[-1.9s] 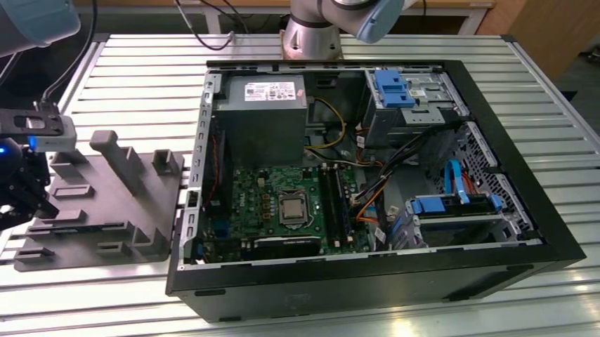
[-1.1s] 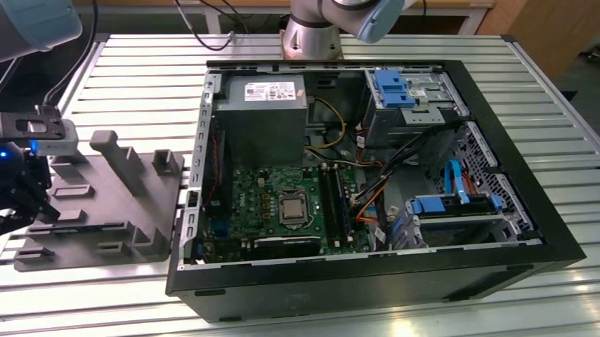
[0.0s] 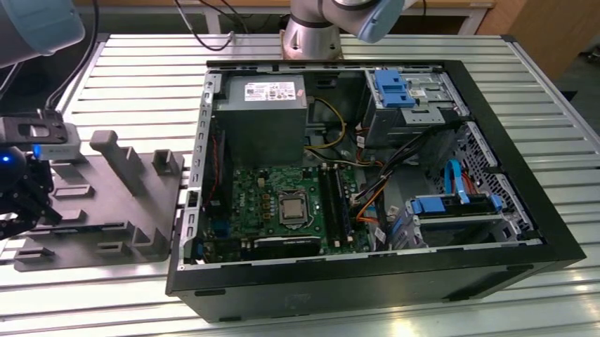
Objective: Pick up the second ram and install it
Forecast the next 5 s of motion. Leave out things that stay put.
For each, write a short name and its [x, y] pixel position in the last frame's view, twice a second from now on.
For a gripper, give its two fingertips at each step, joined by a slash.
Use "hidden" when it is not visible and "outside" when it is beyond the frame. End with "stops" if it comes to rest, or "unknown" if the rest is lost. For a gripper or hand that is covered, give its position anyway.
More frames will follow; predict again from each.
gripper: [55, 225]/[55, 225] [57, 226]/[57, 227] [60, 227]/[60, 228] [63, 228]/[63, 228] [66, 228]/[66, 229] [67, 229]/[67, 229] [67, 229]/[67, 229] [69, 225]/[65, 234] [70, 223]/[65, 236] stops

